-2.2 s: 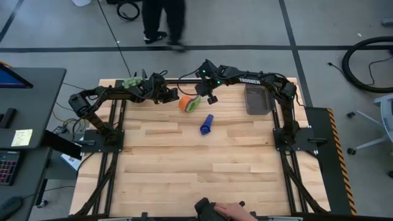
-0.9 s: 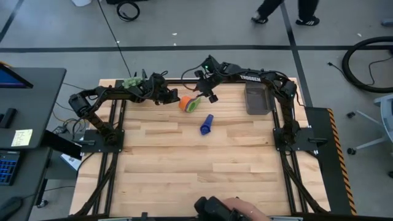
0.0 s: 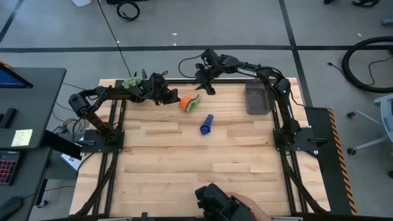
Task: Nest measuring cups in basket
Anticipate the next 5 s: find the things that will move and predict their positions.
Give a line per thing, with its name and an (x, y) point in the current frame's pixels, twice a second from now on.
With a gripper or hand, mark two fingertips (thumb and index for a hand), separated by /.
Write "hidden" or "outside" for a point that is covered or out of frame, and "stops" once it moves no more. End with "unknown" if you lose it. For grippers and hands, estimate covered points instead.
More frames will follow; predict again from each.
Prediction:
hand on the right: (226, 203)/(225, 195) (221, 204)/(220, 196) (220, 205)/(219, 197) (220, 205)/(219, 197) (220, 206)/(219, 198) (221, 204)/(220, 196) (221, 204)/(220, 195) (221, 207)/(221, 199) (220, 209)/(221, 202) (219, 212)/(220, 205) (218, 214)/(219, 207)
robot's right gripper: (195, 90)/(193, 85) (200, 97)/(197, 93) (199, 99)/(196, 95) (198, 99)/(194, 95) (197, 100)/(193, 96) (196, 100)/(193, 96) (195, 100)/(192, 95) (194, 101)/(191, 96) (192, 101)/(189, 96) (188, 102)/(186, 97) (187, 103)/(185, 99)

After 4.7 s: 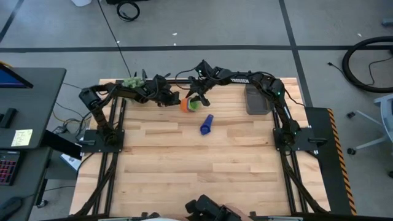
stack of colorful measuring cups: (190, 104) (191, 106) (191, 107) (193, 107) (195, 107) (201, 100) (202, 100) (202, 100) (205, 99) (212, 96) (222, 88)
hand on the right: (219, 212)/(220, 206) (218, 214)/(219, 207) (218, 215)/(219, 209) (219, 214)/(220, 207) (220, 213)/(221, 206) (223, 214)/(225, 208) (224, 214)/(226, 208) (225, 215)/(227, 209) (229, 216)/(232, 210) (235, 216)/(238, 211) outside
robot's right gripper: (188, 102)/(185, 98) (188, 103)/(186, 100) (187, 103)/(186, 100) (189, 103)/(188, 100) (192, 102)/(191, 100) (195, 97)/(195, 95) (196, 97)/(196, 95) (196, 98)/(196, 95) (200, 99)/(200, 97) (204, 95)/(204, 93) (214, 84)/(215, 82)

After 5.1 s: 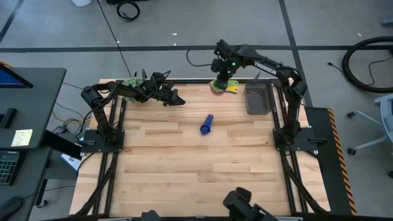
stack of colorful measuring cups: (223, 87) (238, 81) (247, 82) (252, 81) (252, 80) (252, 83) (257, 84) (259, 87) (256, 92) (259, 94) (257, 96)
robot's left gripper: (185, 104)/(186, 103) (185, 104)/(186, 103) (185, 103)/(187, 102) (188, 99)/(189, 98) (184, 91)/(184, 91) (183, 91)/(184, 90) (183, 90)/(183, 89) (184, 88)/(184, 88) stops
robot's right gripper: (217, 83)/(218, 81) (232, 75)/(234, 74) (244, 75)/(247, 74) (252, 74)/(255, 73) (255, 73)/(258, 73) (255, 78)/(257, 78) (260, 75)/(263, 75) (259, 79)/(262, 79) (260, 84)/(263, 85) (264, 88)/(266, 89) (263, 90)/(266, 91)

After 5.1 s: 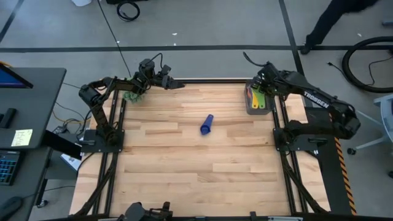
robot's left gripper: (185, 86)/(185, 86) (185, 87)/(185, 86) (185, 87)/(185, 86) (185, 87)/(185, 86) (185, 86)/(185, 86) (185, 86)/(185, 86) (185, 86)/(185, 86) (185, 86)/(184, 86) (184, 89)/(183, 88) (185, 96)/(184, 95) (193, 110)/(190, 111)
robot's right gripper: (261, 90)/(264, 91) (268, 88)/(270, 89) (266, 89)/(269, 90) (264, 94)/(267, 95) (264, 95)/(266, 96) (262, 96)/(267, 98) (263, 97)/(269, 98) (261, 89)/(266, 91) (234, 90)/(237, 88) (227, 100)/(228, 97) (223, 108)/(224, 103)

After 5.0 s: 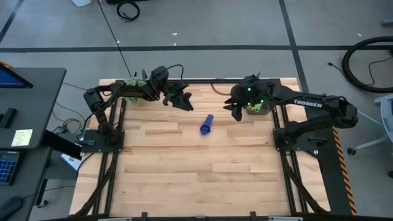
robot's right gripper: (223, 108)/(224, 103) (221, 119)/(220, 114) (214, 124)/(212, 119) (211, 120)/(209, 115) (209, 121)/(207, 116) (209, 125)/(210, 120) (204, 125)/(208, 123) (206, 125)/(210, 122) (207, 125)/(211, 122) (205, 131)/(208, 129) (205, 130)/(206, 130)

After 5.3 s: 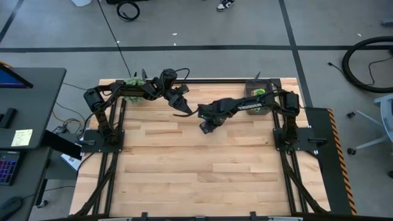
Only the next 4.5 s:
blue measuring cup: (209, 123) (225, 114) hidden (251, 93) (257, 97) (248, 95) (225, 99) (224, 102) (222, 106) (221, 106)
robot's left gripper: (193, 114)/(192, 114) (192, 112)/(191, 112) (190, 105)/(189, 104) (190, 104)/(188, 104) (195, 95)/(194, 95) (200, 88)/(198, 89) (200, 89)/(199, 89) (213, 91)/(214, 89) (216, 96)/(217, 94) (217, 98)/(217, 97)
robot's right gripper: (212, 125)/(213, 125) (231, 114)/(231, 114) (248, 96)/(248, 96) (257, 92)/(257, 92) (267, 101)/(268, 102) (254, 93)/(255, 93) (227, 100)/(228, 100) (227, 106)/(227, 105) (224, 109)/(224, 109) (223, 109)/(224, 108)

